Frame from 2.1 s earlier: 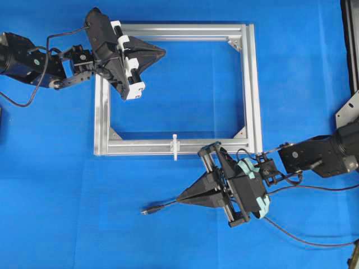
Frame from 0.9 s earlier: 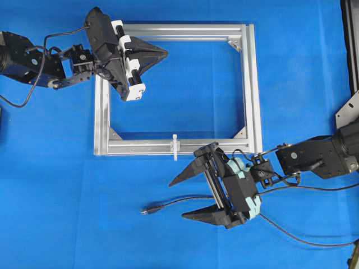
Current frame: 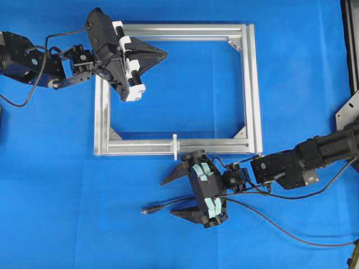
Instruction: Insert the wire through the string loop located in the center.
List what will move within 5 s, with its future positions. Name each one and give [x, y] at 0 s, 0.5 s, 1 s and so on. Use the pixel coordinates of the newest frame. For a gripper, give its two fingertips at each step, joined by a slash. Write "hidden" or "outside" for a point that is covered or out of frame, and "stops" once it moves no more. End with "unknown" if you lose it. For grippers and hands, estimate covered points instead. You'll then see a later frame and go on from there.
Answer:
black wire with USB plug: [251, 209] [251, 206] [253, 205] [252, 201] [251, 198] [251, 198] [251, 198] [252, 198] [254, 197] [269, 189] [281, 179]
robot's left gripper: [164, 57]/[165, 60] [164, 58]/[164, 60] [163, 58]/[164, 61] [162, 59]/[163, 61] [160, 60]/[161, 62] stops
robot's right gripper: [170, 217]/[162, 185] [167, 203]/[167, 202] [170, 201]/[170, 200] [169, 201]/[169, 200] [168, 201]/[168, 200] [168, 201]/[168, 200] [168, 201]/[168, 200] [168, 201]/[168, 200] [168, 201]/[168, 200] [196, 192]/[196, 191] [217, 185]/[216, 185]

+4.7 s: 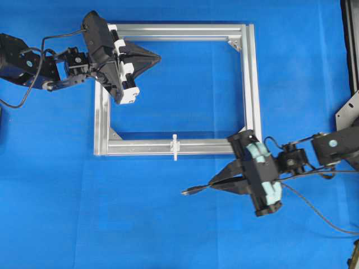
black wire with USB plug: [279, 183] [283, 177] [281, 161] [279, 149] [279, 149] [279, 149] [279, 149] [278, 149] [270, 151] [260, 155] [254, 159]
robot's right gripper: [211, 187]/[211, 187] [215, 180]/[215, 179] [213, 140]/[213, 139] [214, 138]/[214, 137] [214, 138]/[214, 137] [214, 138]/[214, 137] [214, 138]/[214, 137] [214, 138]/[214, 137] [201, 140]/[201, 139] [181, 141]/[181, 140] [173, 141]/[173, 141]

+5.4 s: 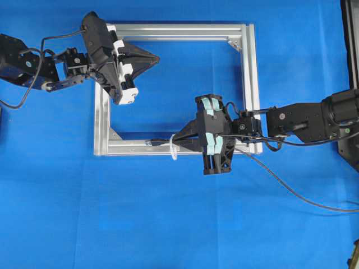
robot's left gripper: [156, 62]/[157, 64] [156, 109]/[156, 112] [153, 140]/[153, 143] [154, 139]/[154, 151] [155, 135]/[152, 172] [159, 137]/[157, 173] [159, 137]/[157, 173] [159, 137]/[157, 173] [159, 137]/[157, 173] [159, 137]/[157, 173] [158, 145]/[157, 158]

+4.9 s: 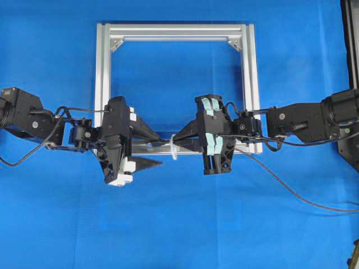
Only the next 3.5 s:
black wire with USB plug: [254, 159] [254, 159] [254, 159] [250, 160] [231, 168] [213, 175] [207, 174] [210, 178]
robot's left gripper: [157, 142]/[157, 166] [158, 146]/[158, 151] [158, 146]/[158, 152] [157, 146]/[157, 151] [117, 141]/[117, 146] [75, 136]/[75, 142] [75, 136]/[74, 141] [78, 124]/[76, 156]
robot's right gripper: [173, 141]/[173, 141] [173, 142]/[173, 141] [173, 151]/[172, 132] [173, 161]/[172, 124] stops

